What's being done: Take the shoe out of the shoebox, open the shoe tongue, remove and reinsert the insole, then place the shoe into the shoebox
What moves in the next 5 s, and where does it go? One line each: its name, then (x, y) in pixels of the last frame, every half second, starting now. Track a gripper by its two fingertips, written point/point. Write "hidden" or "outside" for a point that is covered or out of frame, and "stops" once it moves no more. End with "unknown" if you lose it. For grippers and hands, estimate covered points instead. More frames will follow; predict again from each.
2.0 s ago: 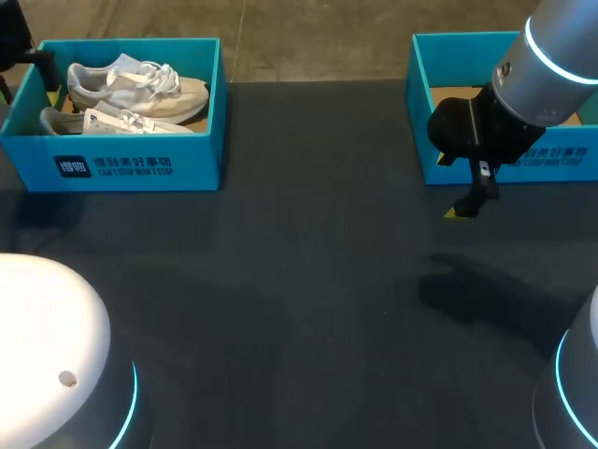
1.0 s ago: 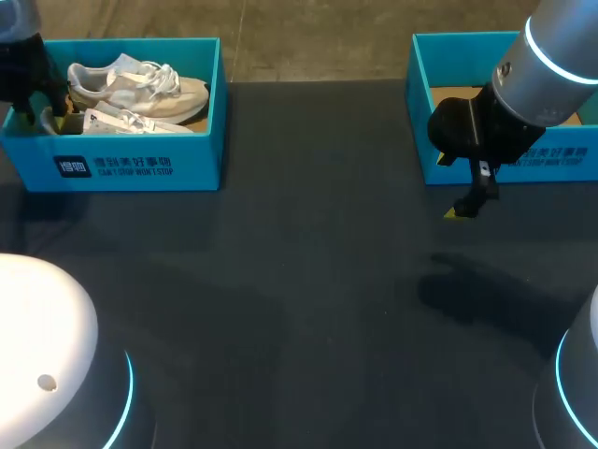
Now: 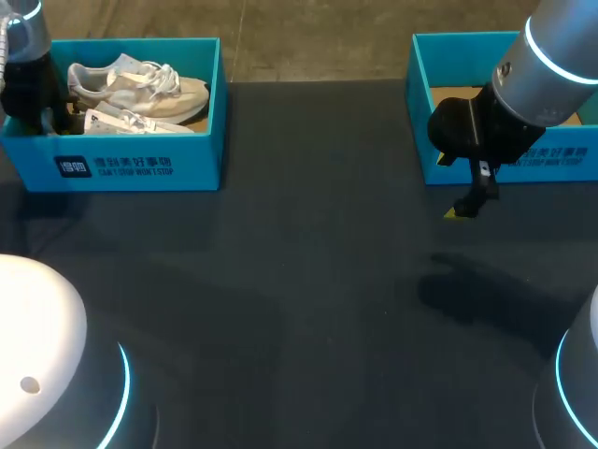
white sneaker with black logo: (120, 134) (120, 126) (109, 109) (93, 86) (93, 62) (91, 63) (113, 70) (143, 86) (169, 107) (199, 130) (230, 155)
robot's left gripper: (65, 137)/(45, 135) (56, 137)/(49, 136) (40, 121)/(34, 120) (21, 90)/(14, 88) (17, 65)/(10, 63) (16, 66)/(9, 64) (34, 67)/(27, 65) (62, 88)/(54, 86) (80, 110)/(72, 107) (108, 130)/(100, 127) (142, 152)/(134, 148)

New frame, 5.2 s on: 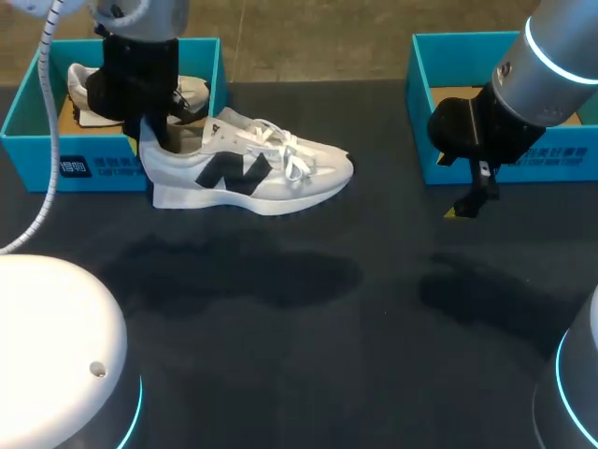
white sneaker with black logo: (243, 165) (243, 166) (268, 189) (295, 220) (308, 253) (315, 277) (320, 285) stops
robot's left gripper: (150, 158)/(142, 154) (150, 158)/(142, 154) (168, 182)/(160, 179) (203, 211)/(195, 207) (216, 245)/(208, 241) (229, 268)/(222, 265) (238, 277)/(231, 273) (258, 279)/(226, 268) (254, 244)/(203, 245) (237, 237)/(188, 244) (236, 237)/(184, 253)

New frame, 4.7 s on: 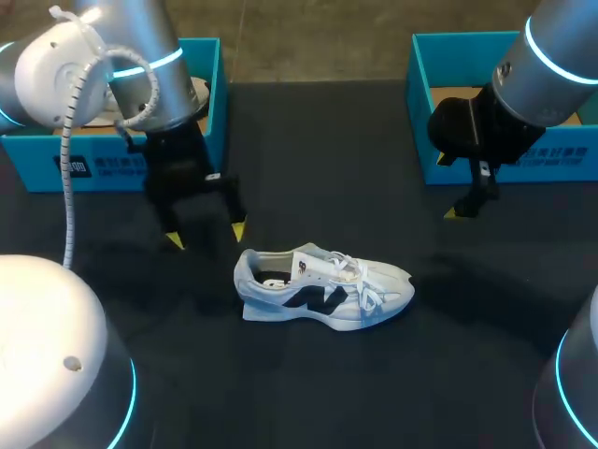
robot's left gripper: (237, 238)/(187, 245) (226, 235)/(174, 258) (187, 236)/(143, 271) (153, 243)/(122, 286) (141, 257)/(118, 302) (141, 263)/(122, 309) (160, 253)/(151, 299) (164, 262)/(162, 307) (163, 270)/(161, 314) (163, 269)/(161, 313) (171, 270)/(171, 313)

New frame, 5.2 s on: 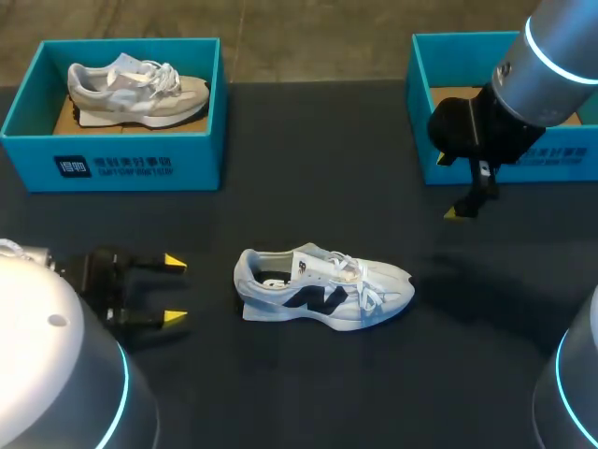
robot's left gripper: (184, 271)/(184, 313) (210, 268)/(210, 308) (235, 273)/(236, 314) (249, 266)/(250, 306) (259, 268)/(260, 308) (268, 272)/(270, 310) stops
robot's right gripper: (451, 215)/(444, 167) (451, 215)/(444, 167) (451, 215)/(444, 167) (451, 215)/(444, 167) (451, 215)/(444, 167) (451, 215)/(444, 167) (451, 215)/(444, 167) (451, 215)/(444, 167) (438, 212)/(439, 165) (381, 206)/(409, 168) (326, 216)/(376, 195)

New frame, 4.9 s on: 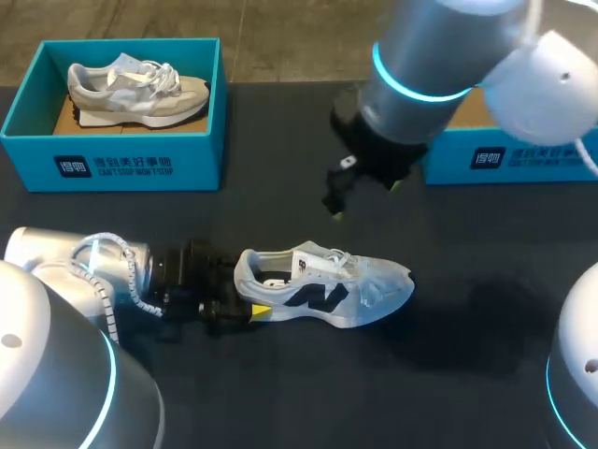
robot's right gripper: (336, 214)/(383, 189) (314, 218)/(365, 197) (303, 227)/(358, 220) (279, 249)/(333, 247) (273, 269)/(325, 265) (281, 276)/(331, 269) (289, 283)/(338, 273) (307, 275)/(342, 265) (330, 266)/(332, 266) (354, 261)/(355, 261) (382, 265)/(384, 265)

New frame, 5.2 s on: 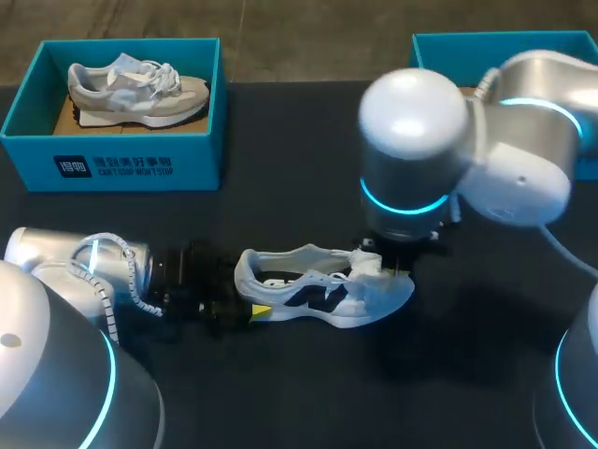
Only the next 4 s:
robot's right gripper: (394, 270)/(396, 271) (399, 280)/(400, 281) (385, 277)/(404, 282) (366, 264)/(417, 273) (337, 233)/(389, 222) (291, 228)/(333, 197) (274, 250)/(287, 227) (283, 237)/(283, 237) (291, 259)/(291, 259)

